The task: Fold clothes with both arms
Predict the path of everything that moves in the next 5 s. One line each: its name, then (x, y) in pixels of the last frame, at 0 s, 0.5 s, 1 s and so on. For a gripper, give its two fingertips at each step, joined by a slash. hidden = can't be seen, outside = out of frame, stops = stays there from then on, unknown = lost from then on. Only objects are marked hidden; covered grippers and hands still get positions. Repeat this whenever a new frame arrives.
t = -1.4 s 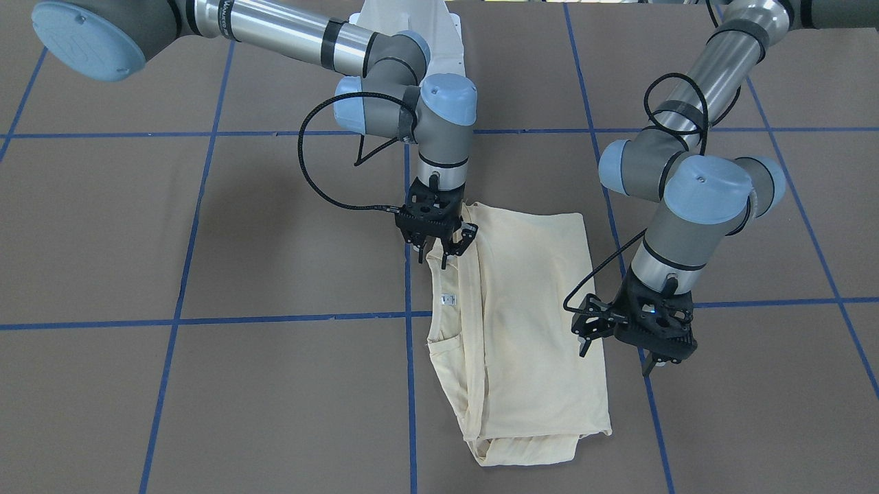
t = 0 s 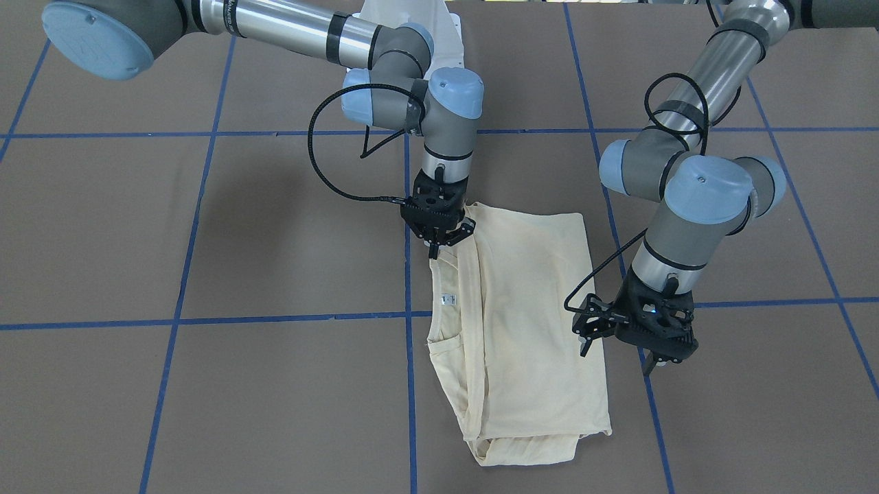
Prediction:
cream shirt: (519, 333) (486, 312) (452, 291) (419, 270) stops
robot's left gripper: (642, 370)/(586, 352) (645, 364)/(588, 346) (647, 361)/(591, 343) (645, 360)/(588, 341) (642, 358)/(586, 340) (638, 350)/(583, 330) stops
robot's right gripper: (433, 256)/(433, 256) (388, 244)/(387, 243) (339, 193)/(339, 193) (341, 198)/(326, 196) (379, 265)/(331, 255) (392, 316)/(342, 302) (383, 325)/(335, 310) (373, 322)/(326, 307) (313, 307)/(263, 295) (318, 288)/(265, 279) (377, 240)/(328, 229)

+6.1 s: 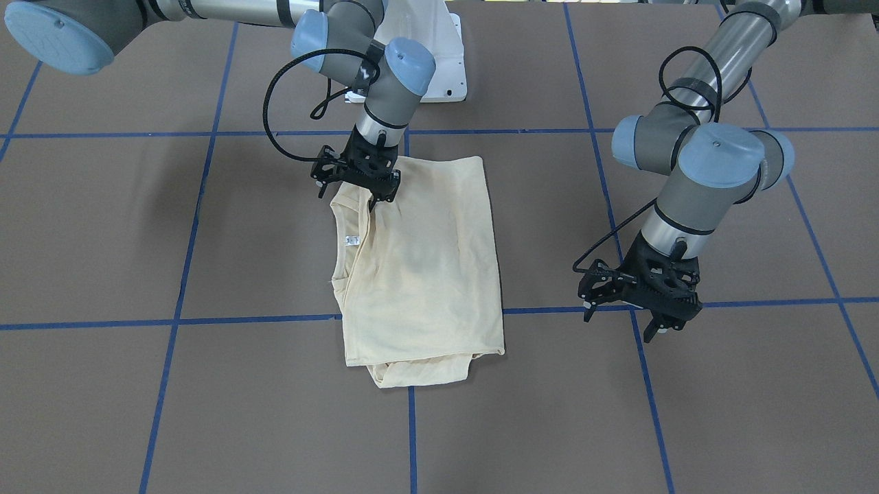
robot's left gripper: (643, 338)/(589, 318) (643, 336)/(588, 316) (618, 305)/(566, 287) (529, 223)/(484, 209) (485, 175)/(445, 167) (475, 169)/(451, 167) (474, 163)/(449, 162) (472, 162)/(452, 160) (461, 161)/(460, 161) stops
robot's right gripper: (366, 210)/(322, 197) (323, 207)/(279, 194) (344, 189)/(293, 183) (341, 177)/(293, 180) (303, 174)/(262, 180) (300, 175)/(259, 181) (299, 175)/(259, 181) (299, 175)/(258, 181) (299, 188)/(259, 191) (335, 194)/(298, 188) (346, 192)/(313, 186)

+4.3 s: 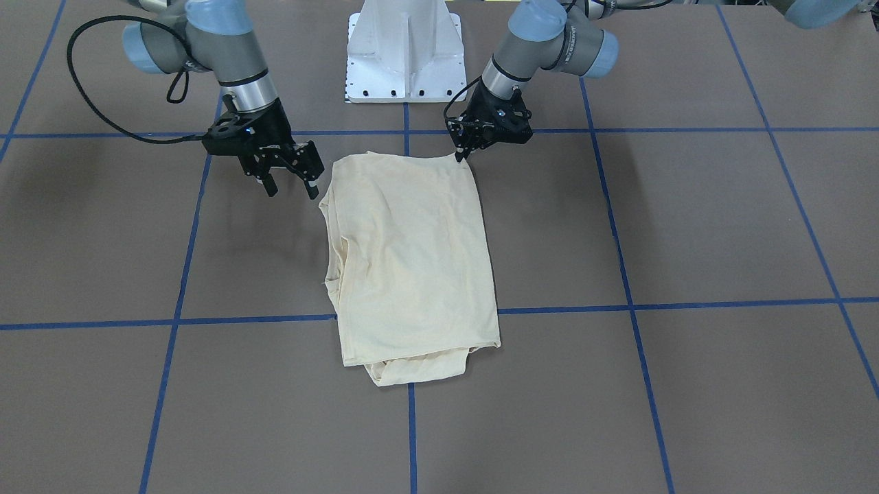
cream shirt: (411, 266) (411, 266) (411, 266) (411, 266) (411, 266) (411, 266) (411, 265) (411, 252) (412, 240) (414, 233) (416, 230)
robot's left gripper: (460, 161)/(459, 161) (459, 159)/(458, 159) (459, 158)/(458, 158) (459, 158)/(458, 158) (459, 158)/(458, 158) (459, 157)/(458, 157) (458, 156)/(457, 156) (452, 135)/(451, 135) (449, 66)/(448, 65) (471, 127)/(469, 126) (502, 201)/(501, 201)
robot's right gripper: (315, 197)/(276, 195) (344, 191)/(309, 185) (345, 194)/(317, 190) (343, 196)/(323, 193) (341, 195)/(328, 193) (341, 194)/(330, 192) (338, 191)/(336, 191) (336, 180)/(336, 180) (326, 125)/(325, 125) (355, 170)/(354, 170) (357, 219)/(356, 219)

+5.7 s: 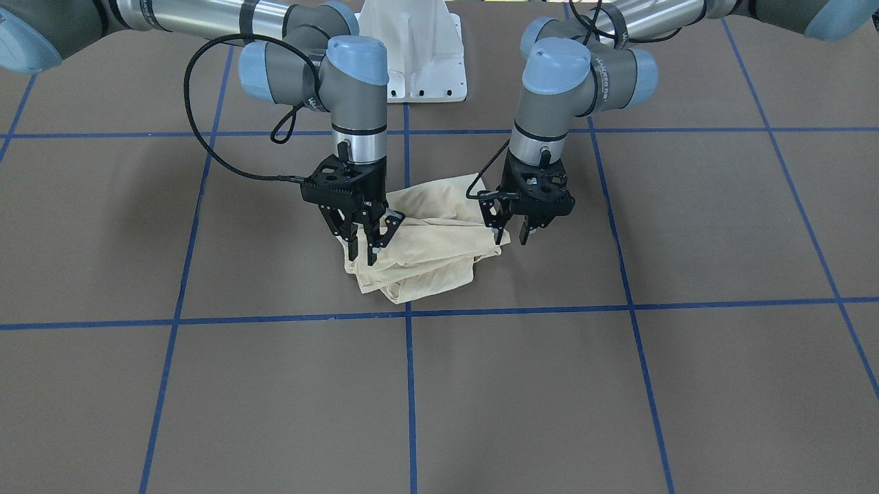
robot's left gripper: (522, 243)/(500, 242) (562, 252)/(511, 243) (566, 249)/(514, 239) (564, 242)/(512, 230) stops
robot's right gripper: (371, 263)/(356, 259) (412, 241)/(366, 230) (425, 210)/(381, 199) (416, 241)/(371, 230) (420, 289)/(371, 277) (431, 290)/(381, 279) (419, 258)/(380, 248) (413, 253)/(378, 244) (406, 250)/(386, 245) (392, 257)/(392, 257) (382, 303)/(382, 303)

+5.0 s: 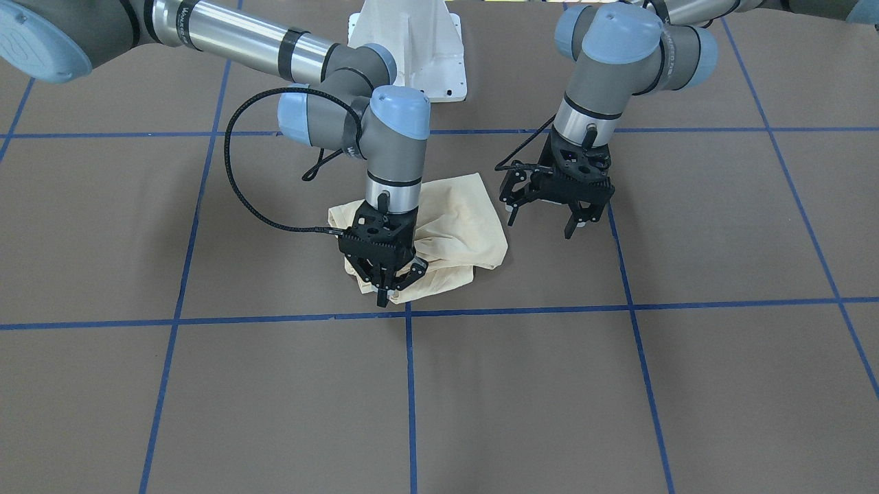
robot's left gripper: (565, 236)/(513, 224) (564, 233)/(511, 220) (587, 216)/(534, 201) (715, 182)/(651, 163) outside/(838, 149) outside outside outside outside outside outside
robot's right gripper: (382, 301)/(382, 301) (386, 324)/(386, 324) (356, 329)/(343, 327) (156, 260)/(92, 261) outside outside outside stops

